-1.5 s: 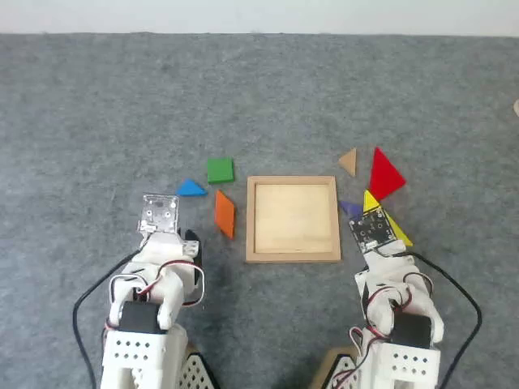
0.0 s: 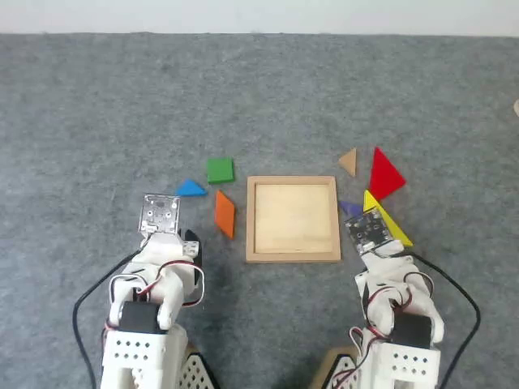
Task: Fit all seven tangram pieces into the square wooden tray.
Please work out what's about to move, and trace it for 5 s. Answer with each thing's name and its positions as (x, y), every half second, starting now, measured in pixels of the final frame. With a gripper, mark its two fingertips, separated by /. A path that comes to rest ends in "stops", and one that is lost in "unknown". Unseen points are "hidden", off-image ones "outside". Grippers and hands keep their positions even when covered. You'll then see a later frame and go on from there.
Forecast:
right gripper: (366, 245)/(375, 241) (368, 230)/(377, 226) (370, 216)/(379, 212) (371, 201)/(381, 197) (374, 208)/(386, 204) (377, 214)/(391, 208) (381, 220)/(396, 211) (381, 222)/(400, 211) (380, 220)/(399, 208) (372, 222)/(391, 211) (367, 230)/(388, 218)

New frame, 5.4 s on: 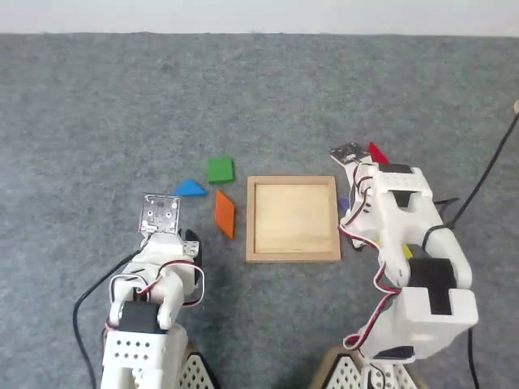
large yellow triangle: (384, 235) (384, 235) (386, 250) hidden hidden hidden hidden (401, 243) (405, 244) (411, 252) (417, 267)
purple triangle: (353, 209) (352, 204) (350, 201) hidden hidden (349, 199) stops
right gripper: (358, 246)/(384, 229) (358, 241)/(386, 224) (373, 225)/(392, 214) (374, 241)/(390, 229) (367, 264)/(386, 249) (368, 263)/(390, 247) (378, 253)/(398, 238) (389, 243)/(406, 228) (385, 257)/(406, 238) (387, 249)/(408, 231) (387, 239)/(408, 223)

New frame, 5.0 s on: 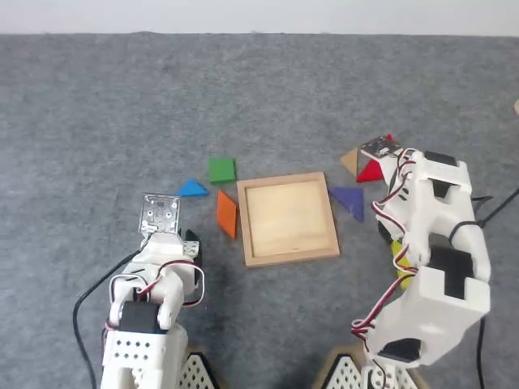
large yellow triangle: (417, 267) (422, 275) (422, 275) (413, 259) (405, 243) (398, 231) (397, 230) (384, 221) (375, 216) stops
purple triangle: (350, 199) (350, 199) (350, 199) (350, 199) (350, 199) (350, 199) (350, 199) (348, 198) (346, 196) (343, 194) (341, 193)
right gripper: (387, 239)/(408, 223) (408, 247)/(423, 232) (426, 276)/(438, 261) (415, 263)/(427, 248) (404, 251)/(417, 235) (394, 247)/(408, 228) (389, 257)/(407, 235) (391, 247)/(405, 229) (386, 233)/(398, 218) (375, 218)/(391, 205) (362, 207)/(380, 195)

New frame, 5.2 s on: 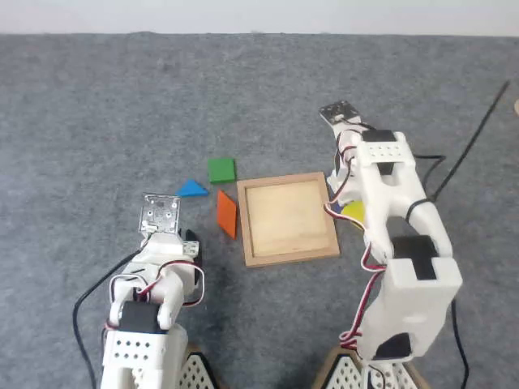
large yellow triangle: (370, 215) (376, 221) (377, 222) (377, 222) (377, 222) (374, 226) (369, 237) (371, 247) (373, 254) stops
right gripper: (355, 204)/(375, 193) (365, 212)/(387, 200) (361, 215)/(383, 203) (358, 216)/(380, 204) (358, 216)/(382, 206) (358, 216)/(383, 207) (360, 219)/(383, 209) (361, 233)/(380, 222) (360, 246)/(378, 234) (358, 253)/(376, 238) (356, 259)/(375, 243)

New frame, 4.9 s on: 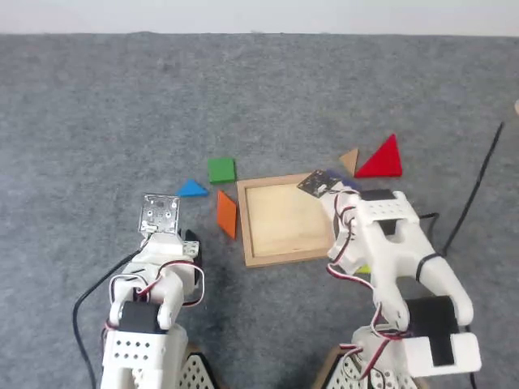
large yellow triangle: (371, 253) (376, 262) hidden hidden hidden (403, 267) hidden hidden hidden (435, 241) (435, 241)
square wooden tray: (287, 220) (287, 220) (287, 220) (287, 220) (287, 220) (287, 220) (287, 220) (289, 210) (289, 209) (288, 218) (288, 220)
right gripper: (356, 259)/(375, 242) (358, 262)/(375, 244) (358, 297)/(371, 275) (375, 277)/(389, 257) (391, 257)/(408, 239) (401, 260)/(417, 241) (395, 285)/(410, 262) (390, 264)/(409, 241) (400, 243)/(420, 226) (418, 240)/(438, 227) (424, 226)/(447, 227)

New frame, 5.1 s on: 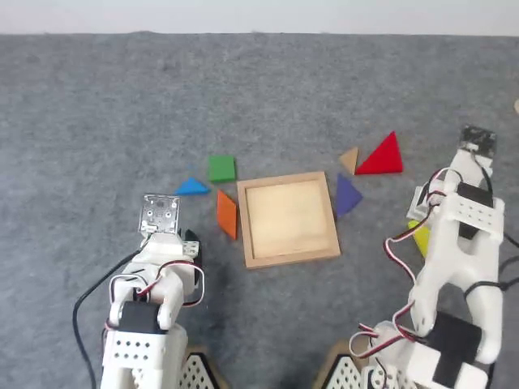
large yellow triangle: (435, 241) hidden (418, 250) (431, 242) (431, 241) (431, 240) (430, 240) (430, 240) (430, 238) (425, 233) (418, 225)
right gripper: (424, 223)/(448, 227) (387, 252)/(414, 240) (379, 263)/(410, 246) (414, 228)/(441, 231) (423, 220)/(448, 224) (414, 223)/(445, 226) (406, 225)/(441, 227) (398, 228)/(438, 229) (400, 226)/(438, 229) (395, 221)/(433, 224) (392, 214)/(427, 215)

